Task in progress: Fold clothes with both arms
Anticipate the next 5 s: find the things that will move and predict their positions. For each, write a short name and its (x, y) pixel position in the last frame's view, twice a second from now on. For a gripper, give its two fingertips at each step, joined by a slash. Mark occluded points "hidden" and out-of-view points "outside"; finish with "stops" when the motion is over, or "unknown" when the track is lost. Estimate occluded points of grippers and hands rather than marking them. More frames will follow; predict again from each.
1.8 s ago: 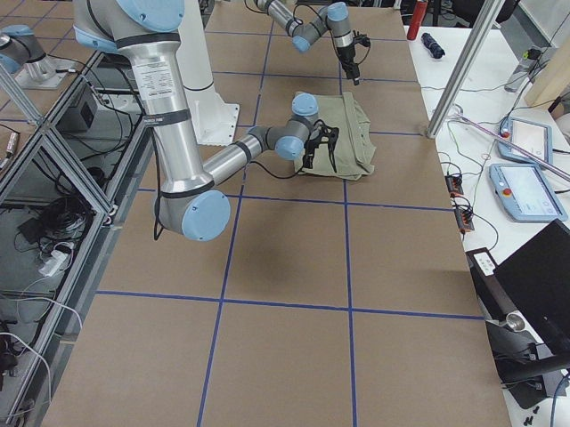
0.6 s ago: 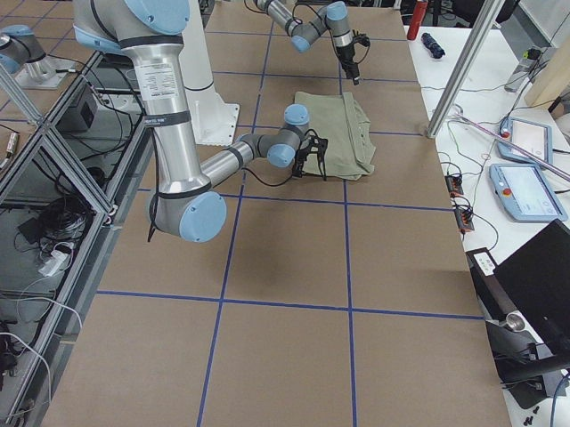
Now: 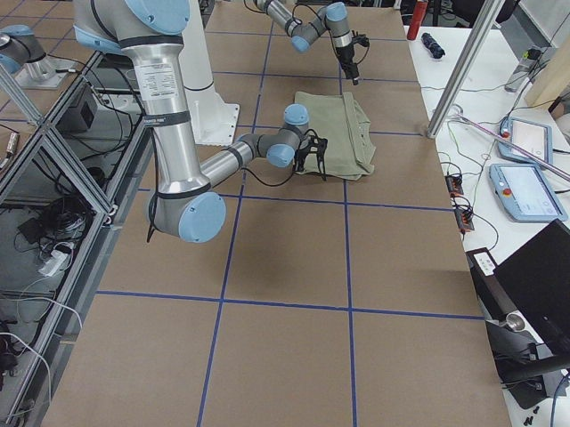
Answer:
olive green shirt: (333, 136) (324, 140) (307, 144) (289, 147) (277, 149) stops
robot's left gripper: (349, 80)/(355, 86) (348, 80)/(355, 86) (349, 79)/(355, 84) (348, 79)/(354, 84) (332, 84)/(338, 89) (300, 98)/(308, 103) (286, 101)/(295, 109) (284, 104)/(293, 112) (286, 105)/(294, 112) (289, 105)/(295, 111) (291, 107)/(294, 110)
robot's right gripper: (301, 169)/(301, 171) (286, 167)/(285, 167) (238, 157)/(238, 158) (213, 148)/(212, 155) (240, 135)/(235, 153) (279, 124)/(273, 145) (293, 117)/(287, 139) (295, 113)/(289, 135) stops

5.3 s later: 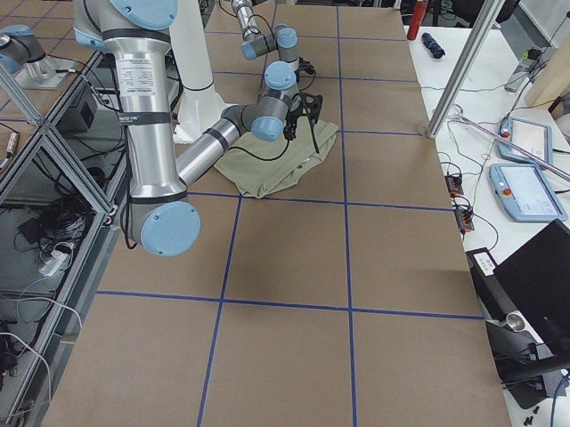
olive green shirt: (277, 149) (287, 147) (297, 145) (309, 142) (321, 139) (325, 138) stops
robot's left gripper: (294, 108)/(294, 108) (305, 102)/(306, 102) (323, 100)/(324, 100) (343, 100)/(343, 100) (362, 106)/(362, 106) (374, 113)/(374, 113) (376, 114)/(378, 117) (383, 100)/(390, 106) (366, 88)/(372, 94) (350, 68)/(353, 74) (345, 65)/(347, 72)
robot's right gripper: (300, 114)/(294, 137) (303, 115)/(297, 138) (304, 117)/(298, 139) (305, 118)/(299, 141) (305, 118)/(299, 140) (305, 119)/(299, 141) (305, 118)/(298, 141) (305, 120)/(298, 142) (301, 124)/(297, 144) (295, 128)/(297, 144) (283, 140)/(287, 154)

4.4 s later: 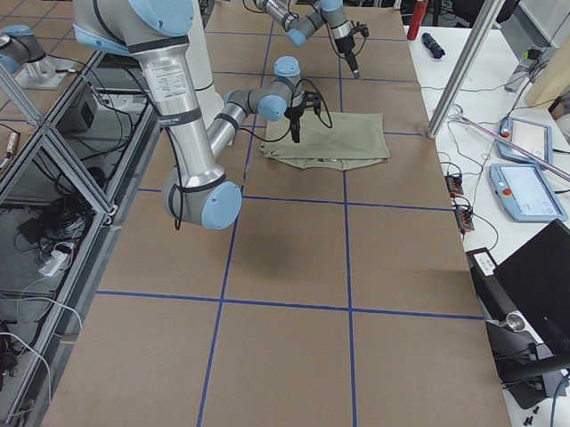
robot's left gripper: (353, 73)/(357, 79) (345, 65)/(348, 72) stops
robot's right gripper: (297, 125)/(297, 142) (286, 138)/(290, 152) (279, 144)/(283, 158) (277, 148)/(282, 161) (276, 151)/(280, 164) (278, 154)/(282, 167) (278, 168)/(282, 181) (281, 173)/(286, 186) (296, 160)/(302, 174) (309, 148)/(315, 161) (304, 158)/(309, 171)

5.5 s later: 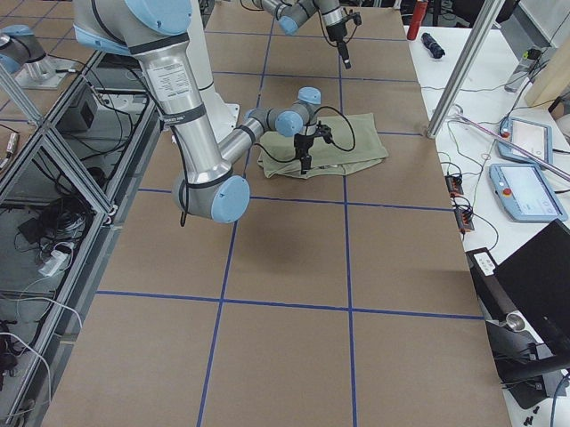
robot's right gripper: (297, 160)/(303, 174) (291, 162)/(297, 176) (288, 163)/(294, 177) (289, 167)/(295, 181) (298, 173)/(304, 187) (305, 178)/(311, 192) (316, 155)/(323, 170) (316, 155)/(323, 169) (317, 160)/(324, 174) (322, 164)/(329, 178) (328, 173)/(335, 188)

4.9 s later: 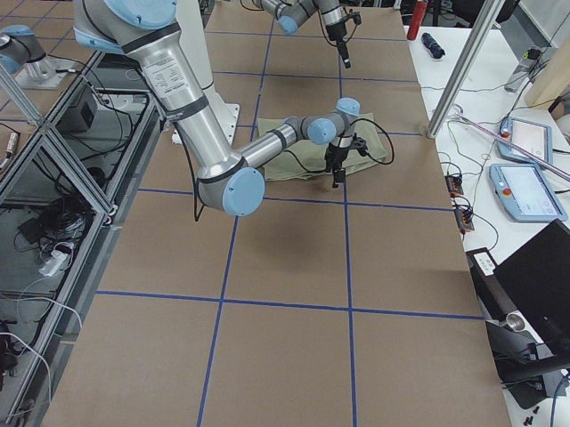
robot's right gripper: (328, 173)/(334, 187) (335, 163)/(342, 177) (337, 154)/(344, 167) (335, 160)/(343, 173) (343, 169)/(351, 183) (354, 170)/(362, 184) (361, 148)/(370, 161) (364, 148)/(374, 160) (367, 154)/(376, 165) (374, 161)/(383, 173) (386, 167)/(395, 179)

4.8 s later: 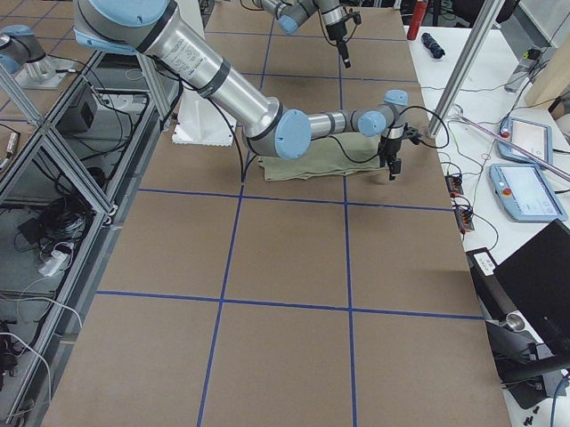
robot's left gripper: (346, 63)/(348, 69) (339, 71)/(341, 76) (297, 96)/(302, 99) (267, 112)/(273, 118) (262, 119)/(269, 125) (260, 121)/(266, 127) (259, 122)/(264, 128) (260, 124)/(264, 128) (266, 126)/(266, 127) (267, 120)/(267, 120) (264, 109)/(265, 110)
robot's right gripper: (382, 167)/(391, 179) (385, 157)/(394, 170) (367, 148)/(374, 165) (357, 145)/(363, 163) (357, 145)/(362, 163) (357, 145)/(362, 163) (357, 145)/(362, 163) (357, 145)/(362, 163) (357, 145)/(362, 163) (346, 142)/(349, 160) (327, 132)/(324, 150)

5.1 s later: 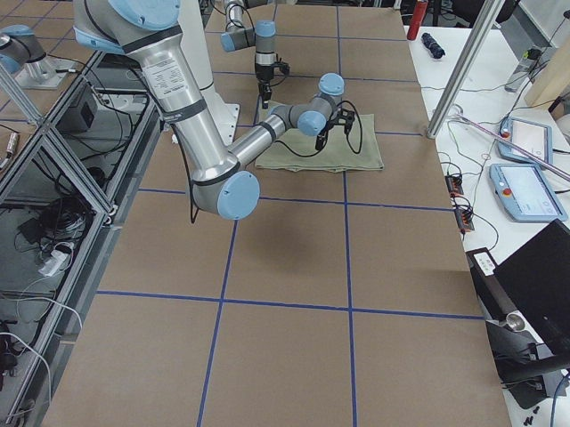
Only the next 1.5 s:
robot's right gripper: (324, 132)/(320, 150) (297, 138)/(287, 154) (275, 140)/(262, 152) (268, 143)/(255, 155)

